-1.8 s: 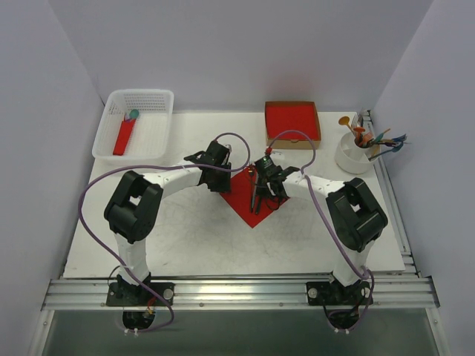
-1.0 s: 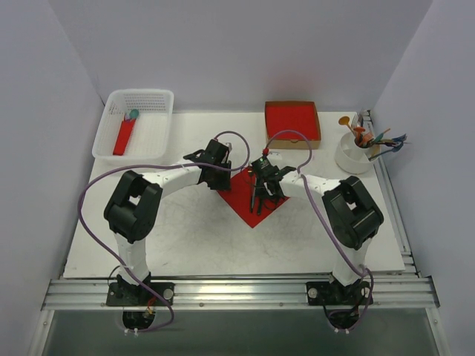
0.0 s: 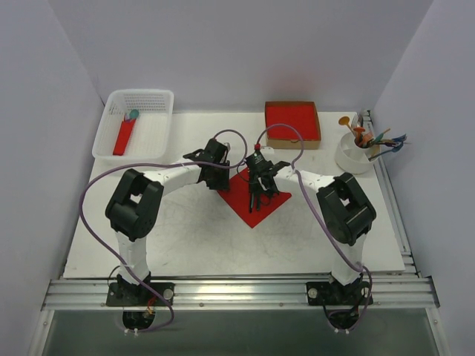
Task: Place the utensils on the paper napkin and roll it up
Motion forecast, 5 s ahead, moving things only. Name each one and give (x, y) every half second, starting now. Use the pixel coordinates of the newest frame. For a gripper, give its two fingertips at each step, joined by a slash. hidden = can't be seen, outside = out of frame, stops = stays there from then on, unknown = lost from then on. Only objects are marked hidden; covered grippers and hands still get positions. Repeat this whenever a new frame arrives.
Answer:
red paper napkin: (254, 194) (254, 194) (253, 195) (251, 197) (242, 202) (235, 206) stops
copper fork: (252, 188) (252, 188) (251, 188) (250, 189) (244, 195) (240, 200) stops
teal metal spoon: (254, 189) (254, 189) (254, 189) (253, 191) (246, 198) (241, 203) stops
gold knife with dark handle: (259, 190) (259, 190) (259, 190) (257, 193) (248, 201) (240, 208) (240, 208) (245, 208) stops
left gripper: (219, 190)/(229, 190) (219, 190)/(228, 190) (218, 190)/(227, 190) (218, 190)/(227, 190) (220, 185)/(227, 186) (217, 179)/(225, 179) (192, 172)/(201, 169) (167, 196)/(175, 189) stops
right gripper: (252, 192)/(260, 194) (267, 192)/(275, 194) (277, 194)/(285, 196) (274, 203)/(281, 205) (257, 220)/(263, 223) (241, 234)/(247, 237) (224, 228)/(231, 232) (193, 229)/(201, 232) (190, 227)/(198, 231) stops

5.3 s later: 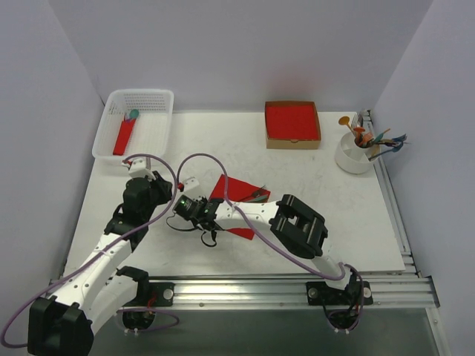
red paper napkin: (235, 206) (236, 206) (236, 206) (237, 206) (237, 206) (238, 206) (238, 206) (238, 206) (242, 207) (248, 208) (252, 209)
left gripper: (165, 200)/(173, 191) (174, 202)/(181, 193) (182, 205)/(188, 196) (190, 207)/(196, 198) (199, 208)/(204, 199) (206, 208)/(210, 199) (210, 207)/(214, 199) (211, 213)/(216, 204) (212, 218)/(217, 208) (218, 222)/(223, 213) (224, 223)/(229, 216)
right gripper: (195, 224)/(203, 228) (203, 220)/(210, 224) (212, 216)/(217, 219) (219, 213)/(224, 215) (224, 212)/(228, 214) (227, 211)/(231, 212) (228, 210)/(233, 212) (229, 210)/(234, 212) (233, 212)/(238, 213) (240, 214)/(245, 216) (245, 216)/(250, 216)

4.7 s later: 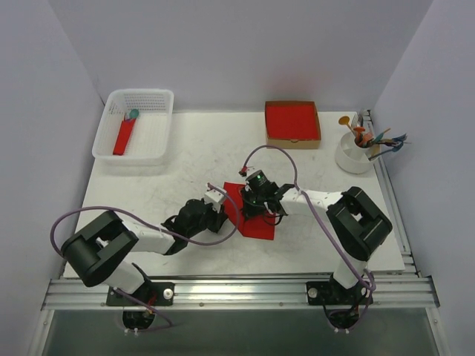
left gripper: (223, 224)/(228, 217) (226, 223)/(231, 215) (229, 222)/(233, 215) (227, 221)/(232, 214) (222, 216)/(227, 208) (221, 215)/(227, 206) (224, 218)/(229, 210) stops

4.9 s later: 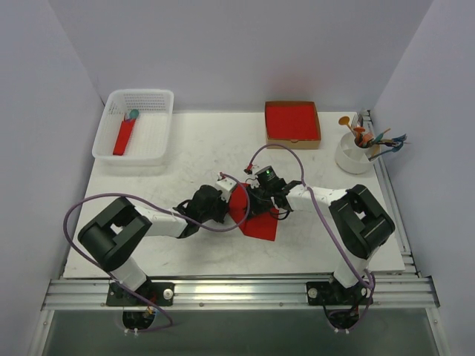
right gripper: (247, 215)/(252, 216) (248, 214)/(252, 215) (247, 211)/(252, 214) (241, 212)/(250, 216) (237, 219)/(248, 221) (236, 224)/(248, 225) (237, 225)/(249, 225) (238, 225)/(249, 225) (240, 224)/(250, 225) (241, 224)/(251, 225) (242, 227)/(251, 229)

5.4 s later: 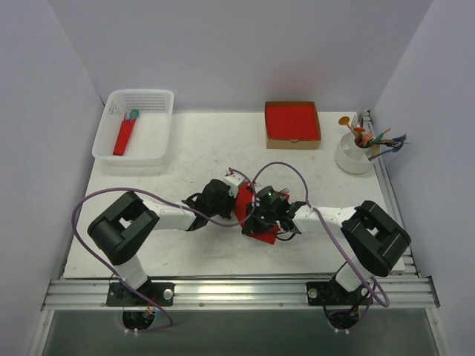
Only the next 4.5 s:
left gripper: (231, 214)/(235, 206) (231, 214)/(235, 206) (231, 214)/(235, 206) (231, 214)/(235, 206) (231, 214)/(235, 206) (234, 218)/(238, 210) (237, 222)/(241, 215) (240, 226)/(244, 220) stops
right gripper: (243, 231)/(252, 234) (245, 236)/(254, 239) (243, 229)/(252, 232) (243, 226)/(252, 229) (244, 228)/(253, 231) (255, 231)/(264, 235) (267, 233)/(275, 238) (278, 235)/(286, 241) stops

